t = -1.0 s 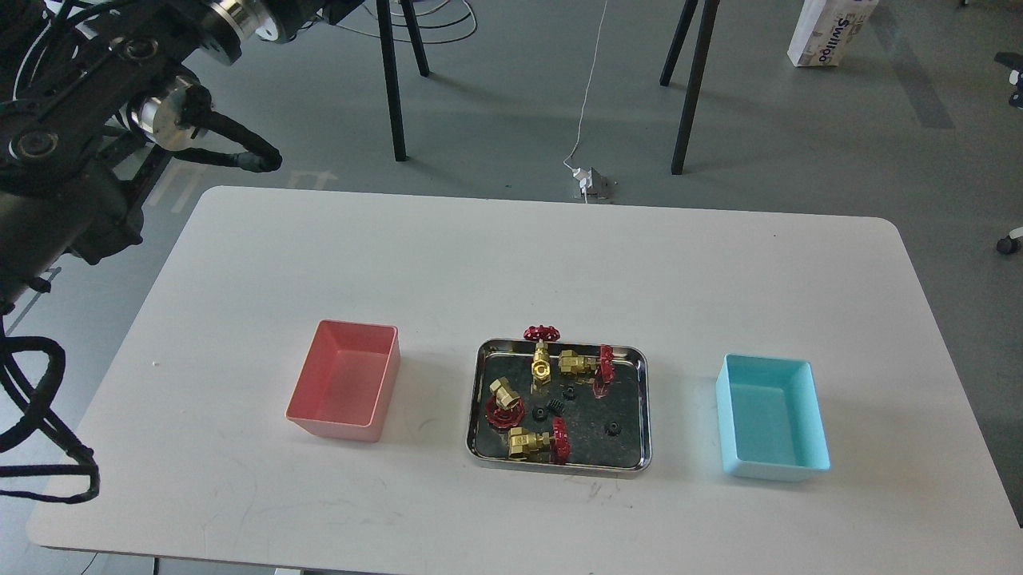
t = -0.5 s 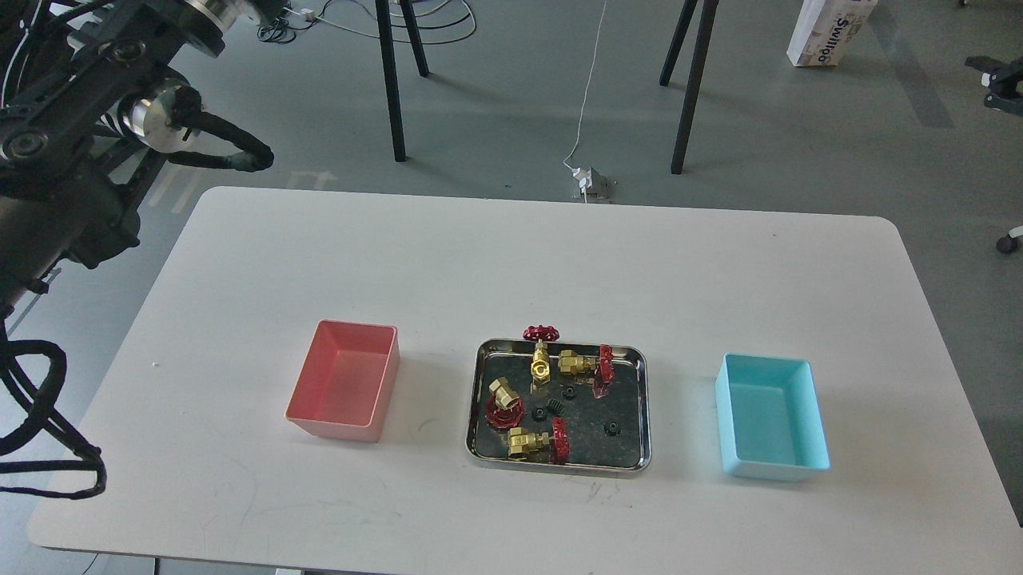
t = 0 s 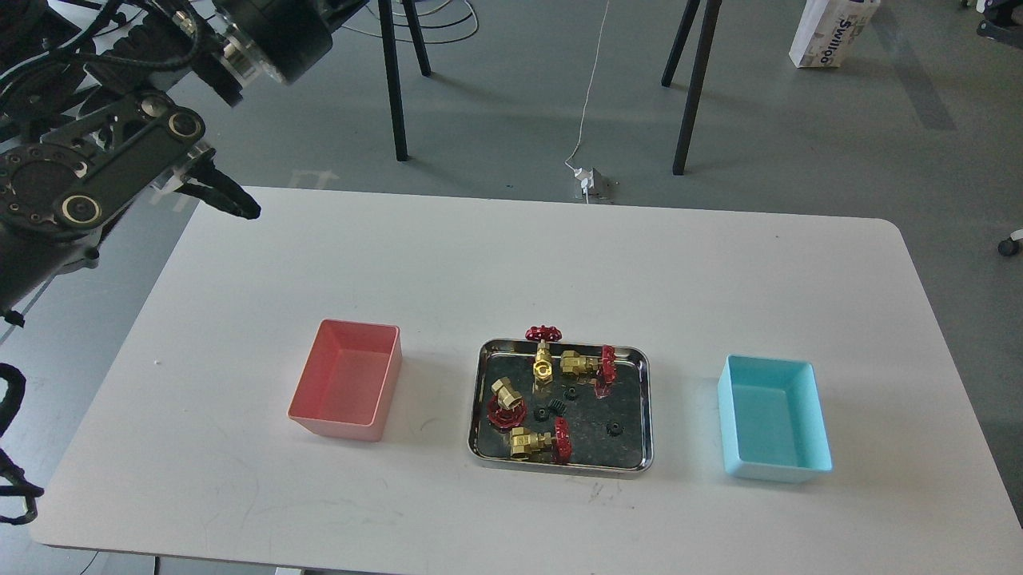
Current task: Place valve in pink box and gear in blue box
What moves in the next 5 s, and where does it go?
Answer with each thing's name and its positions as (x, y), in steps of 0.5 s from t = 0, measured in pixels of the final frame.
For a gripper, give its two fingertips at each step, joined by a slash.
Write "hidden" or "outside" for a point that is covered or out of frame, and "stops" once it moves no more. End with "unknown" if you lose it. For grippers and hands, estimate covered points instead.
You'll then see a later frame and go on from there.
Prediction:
brass valve with red handwheel: (504, 406) (504, 406) hidden (504, 406) (449, 373) (393, 341) (348, 342) (365, 390) stops
robot's left gripper: outside (550, 304)/(517, 248) (561, 394)/(524, 351) (544, 404)/(507, 363) (526, 385)/(520, 379) (475, 303)/(472, 300) (357, 321)/(341, 314) (352, 315)/(305, 303) outside outside outside
robot's right gripper: outside outside outside outside outside outside outside outside/(804, 11) (625, 294)/(684, 275) (612, 437)/(656, 394) (579, 438)/(617, 394)

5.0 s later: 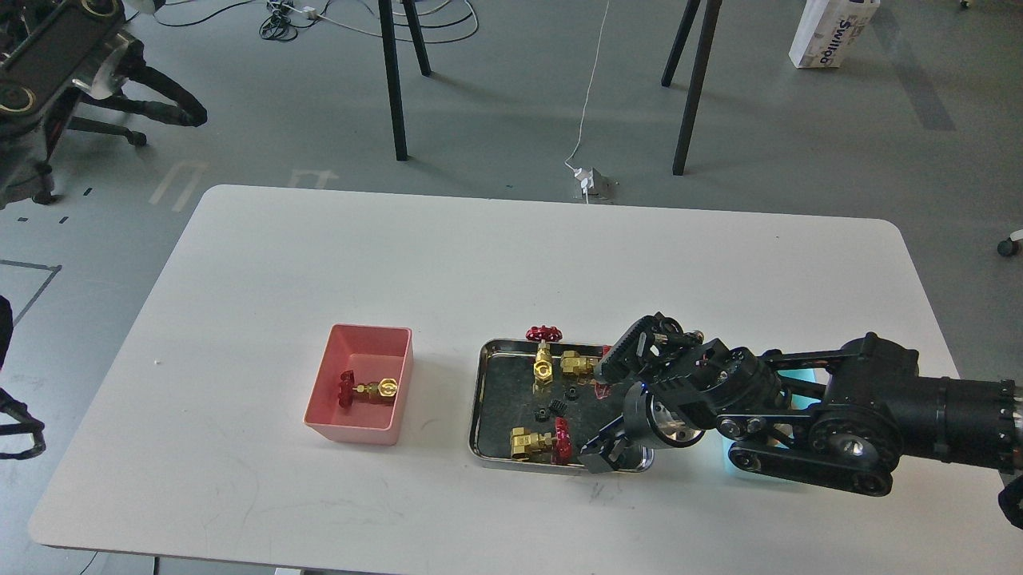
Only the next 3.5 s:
robot's right gripper: (579, 439)/(616, 395) (577, 442)/(611, 399) (579, 437)/(606, 403) (586, 432)/(610, 402) (599, 424)/(609, 412) (596, 405)/(600, 400) (756, 344)/(762, 341) (744, 408)/(791, 386)

